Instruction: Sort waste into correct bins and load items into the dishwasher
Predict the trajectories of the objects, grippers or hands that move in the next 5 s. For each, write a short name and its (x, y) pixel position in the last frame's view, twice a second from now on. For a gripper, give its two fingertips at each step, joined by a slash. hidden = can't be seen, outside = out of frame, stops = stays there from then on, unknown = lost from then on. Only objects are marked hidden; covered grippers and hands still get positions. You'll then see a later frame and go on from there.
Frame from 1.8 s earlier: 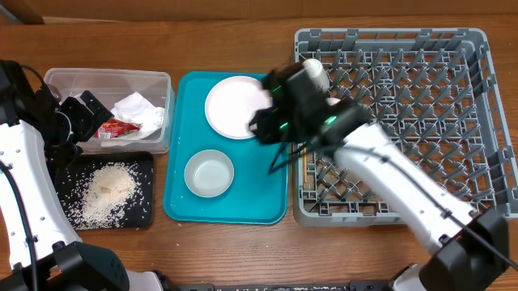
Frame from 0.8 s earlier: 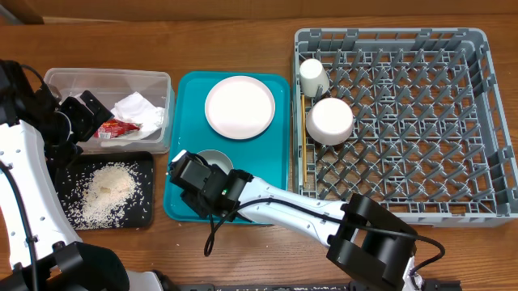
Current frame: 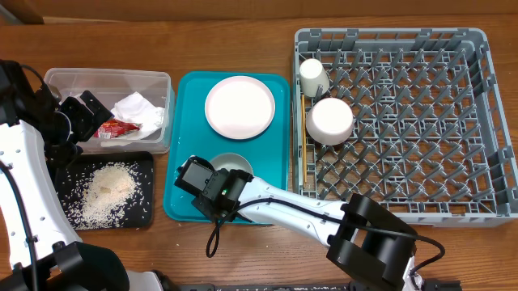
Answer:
grey bowl: (229, 176) (231, 154) (234, 157) (236, 160) (239, 163) (239, 163) (239, 163) (239, 166) (264, 154) (307, 137) (318, 147)
robot's right gripper: (215, 198)/(216, 198) (216, 168)/(216, 168) (221, 171)/(221, 171) (223, 177)/(225, 175) (222, 177)/(226, 175) (221, 178)/(228, 174) (218, 179)/(228, 173) (226, 181)/(226, 181) (240, 168)/(240, 168) (305, 128)/(306, 128) (315, 155)/(315, 155)

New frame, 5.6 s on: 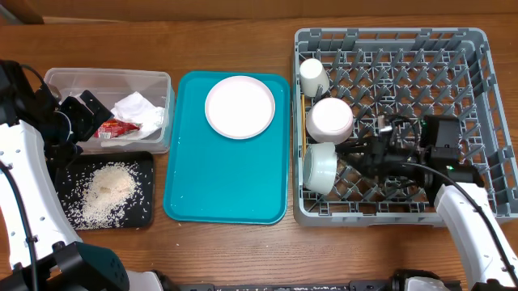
grey bowl: (321, 168) (323, 174) (326, 179) stops
pink plate: (240, 107) (240, 107) (240, 107) (240, 107) (240, 107) (240, 107) (240, 107) (234, 141) (229, 149) (224, 157) (224, 157)
robot's right gripper: (335, 153)/(337, 156) (358, 150)/(360, 154) (304, 178)/(304, 178) (330, 184)/(330, 184) (275, 145)/(278, 145) (236, 92)/(243, 90) (236, 130)/(236, 130) (218, 172)/(219, 172) (213, 160)/(216, 158) (255, 137)/(265, 132) (257, 147)/(266, 142)

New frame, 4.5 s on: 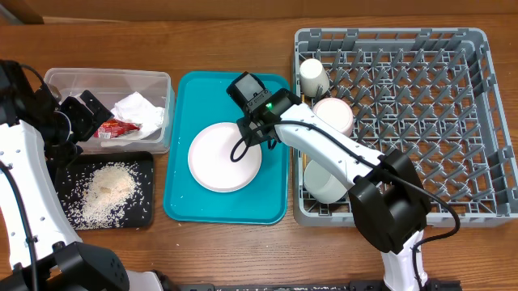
pink plate: (224, 157) (224, 157) (226, 157) (222, 159) (288, 98) (344, 75) (384, 87) (400, 95) (384, 86) (384, 68) (384, 62)
robot's right gripper: (255, 137)/(265, 132) (257, 147)/(266, 142) (261, 153)/(263, 152) (257, 151)/(257, 151) (315, 90)/(315, 90) (407, 73)/(407, 73) (450, 89)/(450, 89) (441, 94)/(441, 93) (396, 85)/(399, 85) (355, 82)/(379, 80) (287, 108)/(307, 104)

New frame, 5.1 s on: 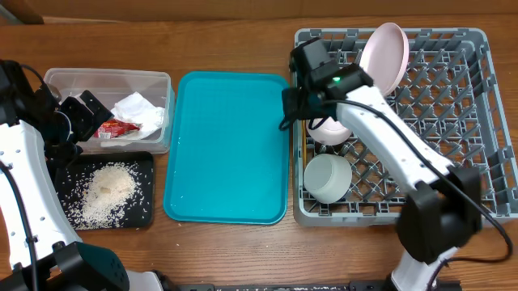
robot's right gripper: (286, 116)/(306, 112) (297, 120)/(301, 119) (296, 112)/(297, 112) (283, 124)/(286, 123) (239, 164)/(239, 164) (248, 223)/(248, 223) (257, 238)/(257, 238) (267, 229)/(267, 229) (259, 219)/(261, 218) (241, 193)/(277, 172) (234, 182)/(268, 161)

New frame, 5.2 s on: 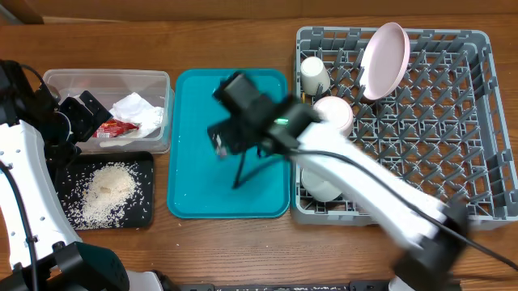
robot's left gripper: (83, 149)/(112, 115) (83, 149)/(112, 116) (82, 149)/(111, 115) (82, 149)/(111, 115) (82, 149)/(111, 115) (82, 149)/(111, 115) (128, 129)/(168, 108) (103, 189)/(153, 173) (116, 167)/(159, 159) (131, 164)/(167, 160) (131, 174)/(174, 169)
robot's right gripper: (220, 144)/(258, 123) (406, 125)/(469, 114) (394, 173)/(443, 167) (367, 164)/(409, 157) (358, 172)/(400, 163) stops

